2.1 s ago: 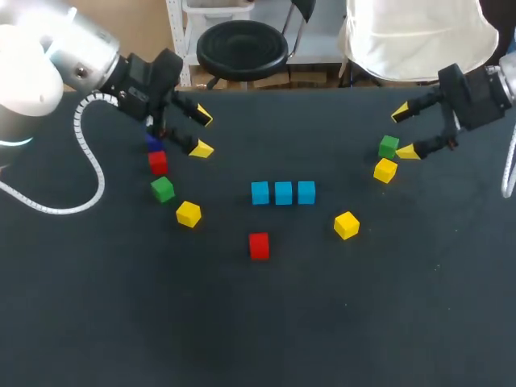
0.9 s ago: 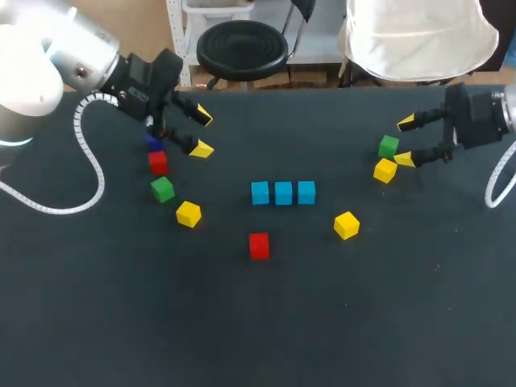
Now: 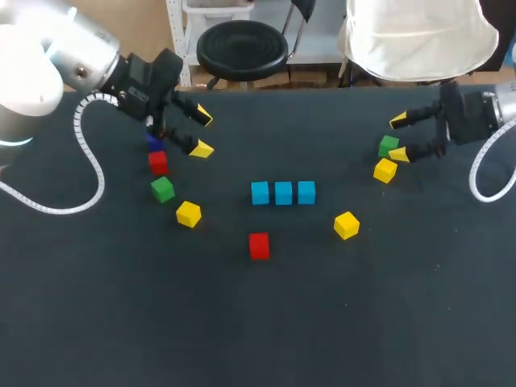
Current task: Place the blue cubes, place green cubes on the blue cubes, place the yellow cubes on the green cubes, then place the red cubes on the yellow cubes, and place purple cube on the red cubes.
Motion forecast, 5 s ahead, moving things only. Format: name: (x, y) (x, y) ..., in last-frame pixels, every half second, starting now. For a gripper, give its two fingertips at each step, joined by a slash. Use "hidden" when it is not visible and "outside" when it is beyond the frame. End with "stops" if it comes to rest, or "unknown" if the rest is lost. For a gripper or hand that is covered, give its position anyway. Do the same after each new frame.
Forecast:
green cube: (389, 148) (385, 140) (396, 139) (400, 135) (400, 128) (384, 142) (367, 156) (365, 155) (355, 156) (330, 158) (319, 160)
robot's right gripper: (391, 154)/(392, 126) (388, 144)/(389, 132) (395, 144)/(394, 135) (406, 134)/(405, 123) (404, 131)/(403, 119) (392, 144)/(392, 134) (370, 161)/(371, 150) (368, 158)/(369, 147) (356, 155)/(357, 144) (330, 161)/(330, 150) (323, 161)/(322, 151)

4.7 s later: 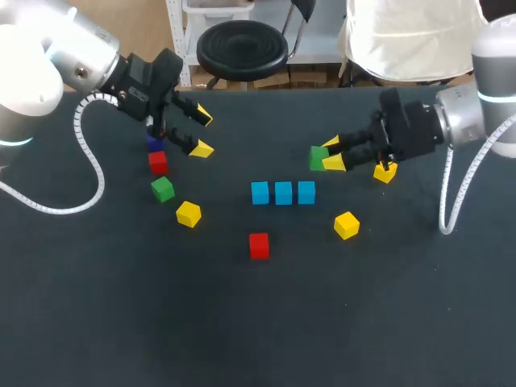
green cube: (319, 159) (318, 160) (313, 165) (303, 175) (295, 182) stops
robot's right gripper: (324, 163)/(323, 153) (323, 161)/(322, 151) (319, 170)/(319, 159) (315, 184)/(314, 173) (298, 186)/(297, 176) stops

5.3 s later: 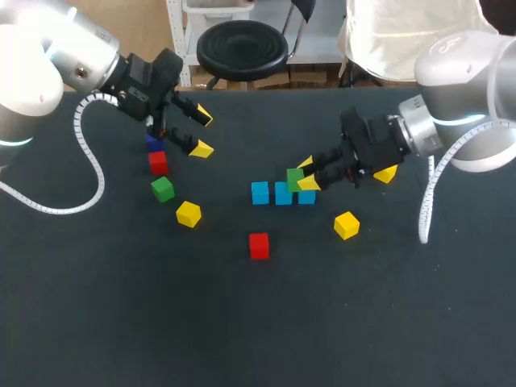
robot's right gripper: (300, 184)/(299, 174) (301, 187)/(301, 176) (302, 187)/(301, 177) (301, 187)/(300, 176) (302, 196)/(301, 166) (301, 190)/(300, 169) (302, 183)/(301, 173) stops

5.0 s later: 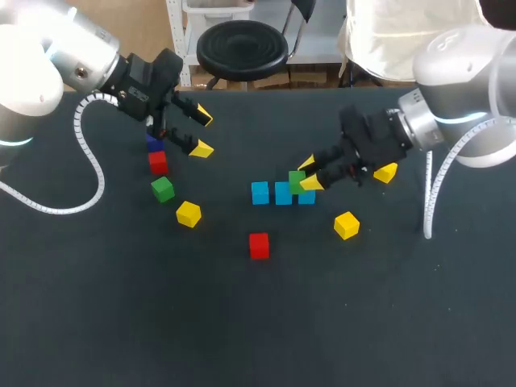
robot's left gripper: (208, 122)/(209, 151) (208, 122)/(209, 151) (208, 122)/(209, 151) (209, 122)/(209, 151) (208, 122)/(209, 151) (208, 122)/(209, 151) (208, 122)/(209, 151) (208, 122)/(209, 151) (200, 124)/(199, 154) (155, 132)/(164, 160) (136, 144)/(152, 169)
robot's right gripper: (303, 185)/(302, 174) (302, 184)/(300, 173) (303, 192)/(300, 162) (339, 193)/(330, 159) (349, 181)/(339, 147) (352, 170)/(342, 138) (356, 171)/(347, 138) stops

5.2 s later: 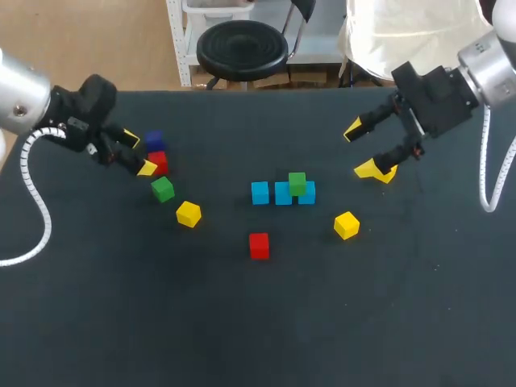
green cube: (163, 189) (163, 189) (163, 189) (163, 189) (163, 189) (162, 189) (160, 185) (158, 182) (156, 179) (160, 176) (167, 170)
robot's left gripper: (136, 144)/(152, 169) (121, 163)/(141, 190) (117, 179)/(140, 212) (135, 179)/(161, 209) (149, 183)/(177, 210) (143, 174)/(170, 201) (141, 175)/(168, 202) (147, 173)/(168, 193) (153, 173)/(162, 182) (160, 173)/(164, 185) (171, 163)/(172, 176)

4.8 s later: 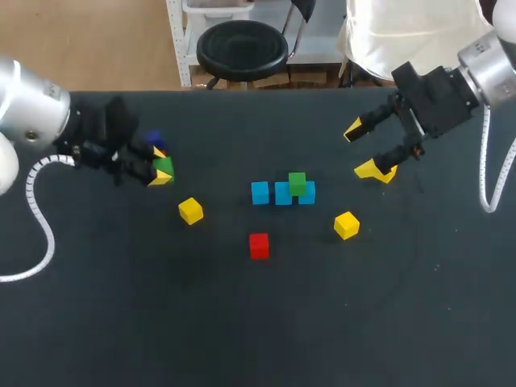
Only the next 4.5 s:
green cube: (164, 171) (172, 168) (192, 172) (211, 175) (231, 179) (233, 178) (251, 175) (263, 177) stops
robot's left gripper: (166, 164)/(167, 177) (173, 162)/(175, 175) (174, 162)/(175, 175) (216, 175)/(215, 189) (234, 173)/(234, 186) (236, 173)/(236, 186) (253, 168)/(253, 181) (265, 171)/(265, 183) stops

